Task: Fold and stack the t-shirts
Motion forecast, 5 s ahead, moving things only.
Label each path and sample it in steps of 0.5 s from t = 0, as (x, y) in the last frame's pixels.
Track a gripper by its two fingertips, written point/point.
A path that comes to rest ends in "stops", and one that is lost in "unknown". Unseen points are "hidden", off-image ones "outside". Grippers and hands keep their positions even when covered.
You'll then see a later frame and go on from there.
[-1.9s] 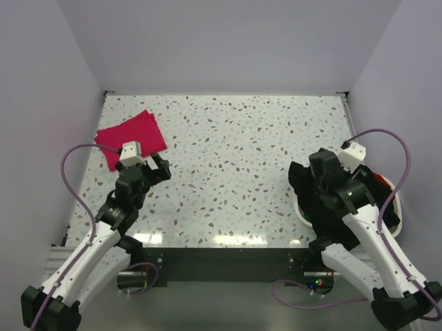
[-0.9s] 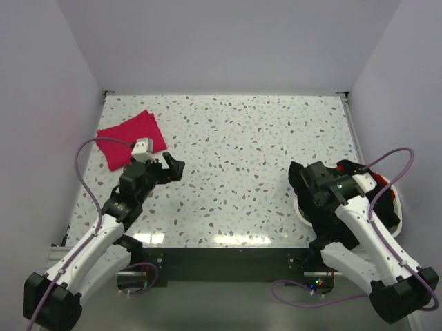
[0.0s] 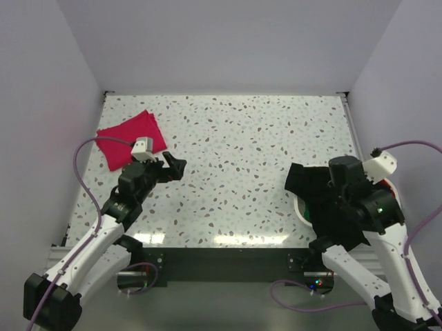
black t-shirt: (333, 188) (314, 159) (271, 111) (217, 99) (231, 170) (231, 170) (232, 169) (233, 168) (229, 163) (224, 159) (220, 155)
robot's left gripper: (164, 161)/(185, 160) (161, 161)/(183, 159) (152, 160)/(175, 159) (154, 159)/(176, 159) (190, 172)/(206, 177) (210, 184)/(228, 190) (214, 179)/(225, 182) (217, 167)/(218, 167) (191, 152)/(192, 152) (185, 130)/(186, 130) (172, 99)/(194, 100)
robot's right gripper: (342, 178)/(342, 178) (340, 118)/(340, 118) (267, 47)/(267, 47) (252, 72)/(252, 72) (248, 159)/(260, 161) (255, 169)/(267, 170) (252, 175)/(263, 176) (255, 175)/(255, 175) (262, 151)/(263, 151) (257, 147)/(257, 146) (245, 165)/(255, 164)

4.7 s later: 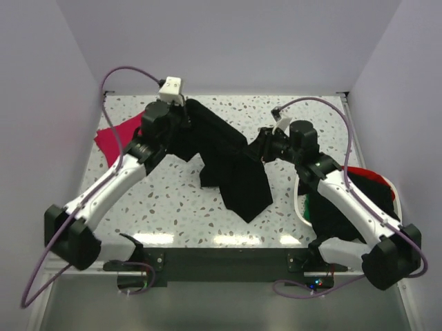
black t-shirt: (222, 156) (218, 155) (217, 154) (217, 154) (217, 154) (220, 156) (213, 160) (213, 160) (211, 161) (221, 159) (228, 162)
robot's left gripper: (186, 104)/(189, 104) (173, 120)/(195, 121) (182, 156)/(202, 158) (191, 163)/(208, 164) (207, 164)/(210, 164) (203, 145)/(203, 145) (179, 160)/(180, 160) (170, 166)/(172, 166) (171, 167)/(172, 167) (179, 146)/(180, 147) (186, 145)/(186, 145)
robot's right gripper: (243, 150)/(249, 149) (250, 176)/(260, 175) (253, 188)/(264, 188) (252, 191)/(262, 191) (255, 192)/(255, 192) (263, 167)/(263, 167) (257, 192)/(269, 191) (252, 196)/(264, 196) (256, 199)/(256, 199) (269, 160)/(269, 160) (272, 145)/(272, 145)

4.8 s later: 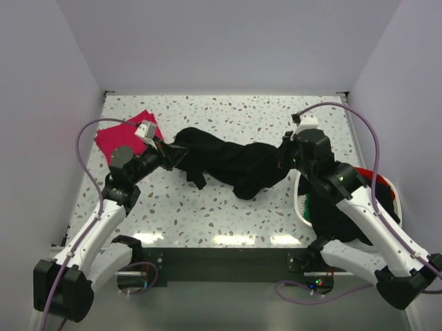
black t-shirt: (229, 161) (225, 164) (224, 165) (224, 165) (224, 165) (226, 165) (224, 164) (214, 166) (207, 171) (204, 174) (203, 174)
robot's left gripper: (187, 148)/(187, 149) (169, 162)/(180, 159) (180, 171)/(190, 171) (191, 175)/(201, 175) (197, 175)/(205, 174) (200, 172)/(200, 172) (185, 158)/(185, 158) (151, 156)/(151, 156) (127, 150)/(127, 150) (125, 150)/(126, 150) (114, 153)/(115, 152)
robot's right gripper: (276, 151)/(276, 151) (267, 149)/(267, 149) (262, 151)/(262, 151) (261, 152)/(261, 152) (260, 153)/(260, 153) (260, 153)/(260, 153) (259, 155)/(259, 155) (269, 160)/(269, 160) (266, 185)/(273, 184) (263, 217)/(269, 216) (268, 217)/(275, 217)

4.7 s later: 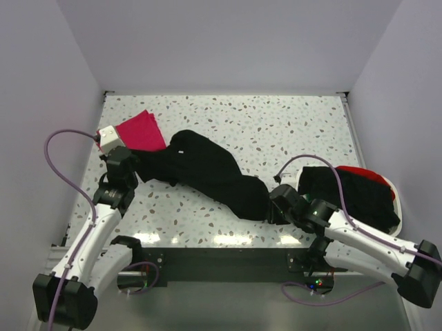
black t-shirt: (204, 174) (202, 174) (200, 174) (200, 174) (199, 172) (197, 157) (206, 142) (210, 152) (202, 134) (178, 144) (205, 170)
robot's left gripper: (121, 151)/(121, 151) (114, 152)/(115, 152) (115, 152)/(116, 152) (116, 152)/(116, 152) (126, 148)/(126, 148) (112, 110)/(113, 110) (41, 84)/(42, 84) (128, 61)/(128, 61) (108, 50)/(109, 50) outside (88, 13)/(89, 13)
robot's right gripper: (266, 216)/(273, 215) (265, 218)/(271, 218) (259, 222)/(267, 222) (260, 222)/(260, 222) (260, 206)/(260, 206) (272, 136)/(272, 136) (333, 94)/(333, 94) (289, 80)/(289, 80) (296, 73)/(296, 73) (377, 61)/(377, 61) (311, 60)/(311, 60)

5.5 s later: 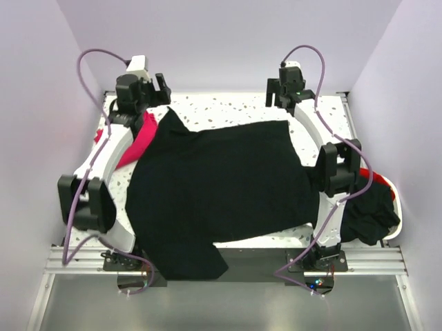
black t-shirt: (213, 189) (211, 189) (211, 189) (211, 186) (211, 177) (211, 173) (211, 173) (212, 169) (212, 162) stops
robot's left gripper: (149, 91)/(170, 90) (154, 145)/(175, 143) (154, 174)/(174, 170) (160, 172)/(180, 169) (163, 156)/(183, 152) (161, 151)/(182, 148) (158, 179)/(179, 175) (166, 172)/(186, 169) (166, 158)/(187, 155) (161, 159)/(183, 156) (159, 158)/(181, 155)
robot's right gripper: (271, 102)/(292, 102) (248, 137)/(269, 135) (250, 169)/(270, 169) (247, 174)/(266, 176) (244, 161)/(263, 164) (242, 158)/(261, 160) (234, 179)/(252, 178) (232, 180)/(250, 179) (226, 167)/(245, 167) (239, 160)/(258, 160) (258, 167)/(270, 167)

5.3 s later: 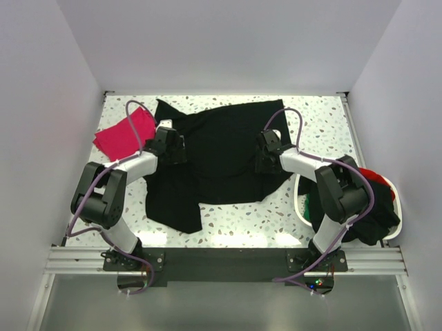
robot's left gripper: (159, 159)/(181, 157) (159, 159)/(181, 157) (158, 159)/(180, 157) (158, 159)/(180, 157) (160, 169)/(183, 166) (157, 206)/(173, 203) (159, 210)/(173, 207) (162, 208)/(171, 206) (162, 209)/(166, 208) (163, 207)/(163, 207) (164, 196)/(164, 196)
robot's right gripper: (260, 170)/(270, 170) (265, 170)/(269, 170) (270, 169)/(270, 169) (272, 167)/(272, 167) (274, 165)/(274, 165) (272, 169)/(272, 169) (270, 168)/(270, 168) (270, 168)/(270, 168) (270, 168)/(270, 168) (271, 168)/(271, 168) (279, 169)/(279, 169)

